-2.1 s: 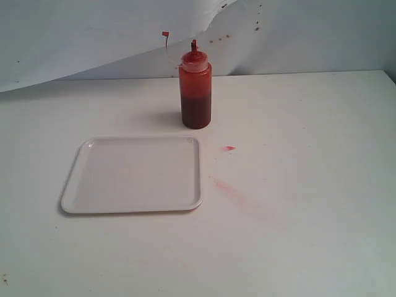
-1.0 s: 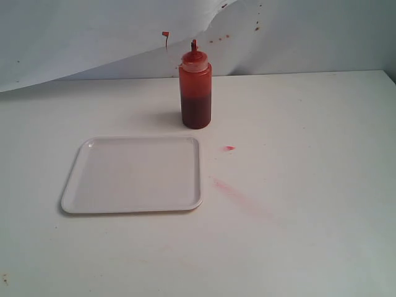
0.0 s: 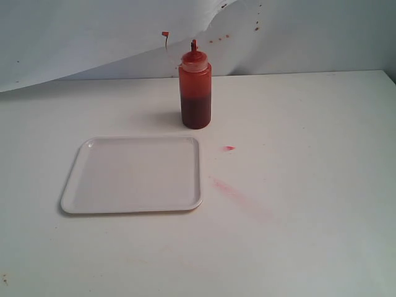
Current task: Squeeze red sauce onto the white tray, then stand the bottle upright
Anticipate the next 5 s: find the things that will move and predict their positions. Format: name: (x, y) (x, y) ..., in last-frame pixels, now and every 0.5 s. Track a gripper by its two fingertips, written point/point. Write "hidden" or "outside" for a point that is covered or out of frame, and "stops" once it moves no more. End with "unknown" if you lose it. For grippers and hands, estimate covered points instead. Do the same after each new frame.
robot's left gripper: outside outside outside (139, 102)/(139, 102) (161, 136)/(161, 136) (162, 139)/(162, 140) (163, 141)/(163, 142) (154, 130)/(173, 154) (142, 103)/(168, 127) (156, 87)/(184, 109) (175, 93)/(199, 113)

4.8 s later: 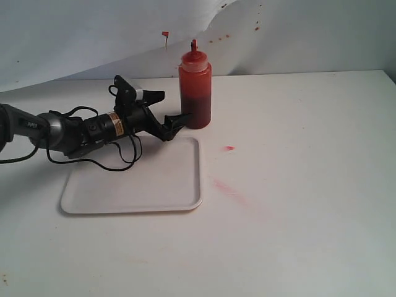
red sauce squeeze bottle: (196, 90) (196, 90) (196, 90) (196, 90) (195, 88) (169, 54) (122, 34) (86, 29) (54, 12) (52, 33) (73, 49)
robot's left gripper: (165, 96)/(190, 116) (185, 97)/(209, 118) (191, 98)/(216, 120) (189, 97)/(215, 117) (195, 100)/(212, 114) (177, 67)/(188, 84) (135, 52)/(145, 78) (101, 52)/(118, 90) (65, 14)/(91, 59) (32, 26)/(56, 69) (39, 25)/(50, 71)

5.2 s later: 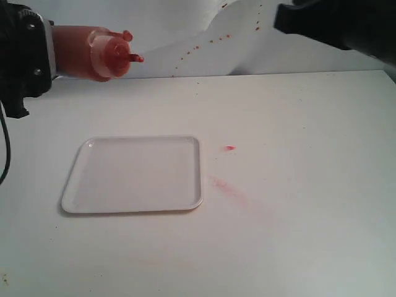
red sauce squeeze bottle: (80, 53) (81, 61) (76, 71) (75, 78) (75, 85) (82, 89) (90, 90) stops
robot's left gripper: (51, 22)/(56, 69) (46, 14)/(38, 58) (51, 17)/(30, 54) (60, 31)/(33, 62) (63, 38)/(35, 67) (66, 39)/(37, 67) (82, 38)/(53, 66) stops
robot's right gripper: outside (205, 37)/(258, 15) (163, 70)/(210, 31) (137, 85)/(181, 42) (63, 121)/(111, 72) (65, 121)/(111, 73) (67, 113)/(110, 78) (75, 106)/(106, 82) (65, 115)/(112, 75) (74, 108)/(104, 83) (75, 107)/(104, 83)

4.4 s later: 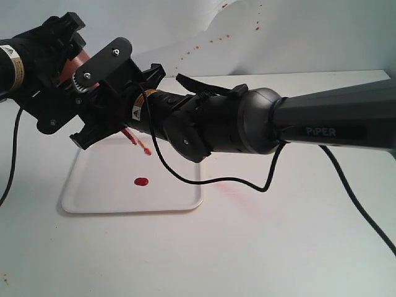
red sauce squeeze bottle: (88, 90) (88, 90) (88, 90) (90, 88) (93, 89) (100, 92) (103, 78) (116, 61) (108, 24) (115, 21) (133, 40)
robot's left gripper: (82, 38)/(53, 65) (82, 38)/(53, 65) (82, 38)/(53, 65) (84, 38)/(55, 66) (84, 38)/(55, 66) (81, 41)/(57, 73) (64, 45)/(62, 88) (81, 43)/(95, 86) (79, 10)/(113, 40) (135, 58)/(158, 79) (144, 95)/(164, 114)
robot's right gripper: (74, 108)/(104, 83) (75, 107)/(104, 83) (65, 115)/(113, 76) (75, 121)/(120, 79) (108, 99)/(151, 61) (179, 90)/(218, 57) (254, 101)/(297, 94) (224, 116)/(260, 109) (189, 97)/(214, 87) (177, 99)/(195, 70) (145, 101)/(174, 83)

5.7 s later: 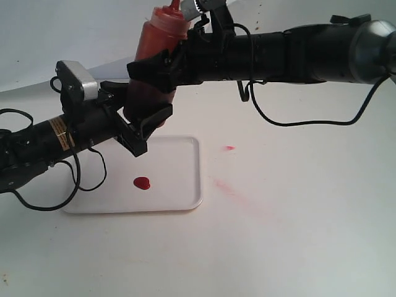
red sauce squeeze bottle: (157, 67) (161, 71) (165, 74) (193, 76) (222, 77) (220, 82) (211, 87) (207, 90) stops
robot's left gripper: (152, 86)/(175, 107) (151, 87)/(175, 108) (153, 81)/(182, 110) (156, 78)/(186, 111) (156, 78)/(186, 112) (156, 78)/(186, 112) (156, 78)/(186, 112) (156, 78)/(186, 112) (156, 77)/(186, 111) (175, 70)/(182, 86) (138, 21)/(138, 21)
robot's right gripper: (129, 72)/(155, 57) (130, 73)/(157, 57) (139, 80)/(162, 59) (186, 73)/(208, 54) (209, 76)/(229, 62) (198, 84)/(215, 72) (187, 87)/(203, 74) (173, 46)/(200, 23) outside outside outside

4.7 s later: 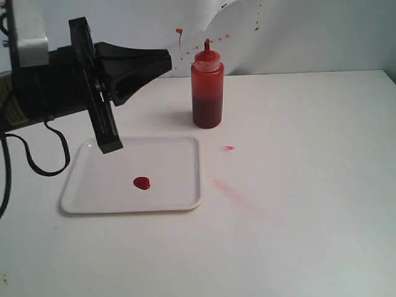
robot's left gripper: (174, 58)/(174, 59) outside outside outside outside outside outside outside outside stops

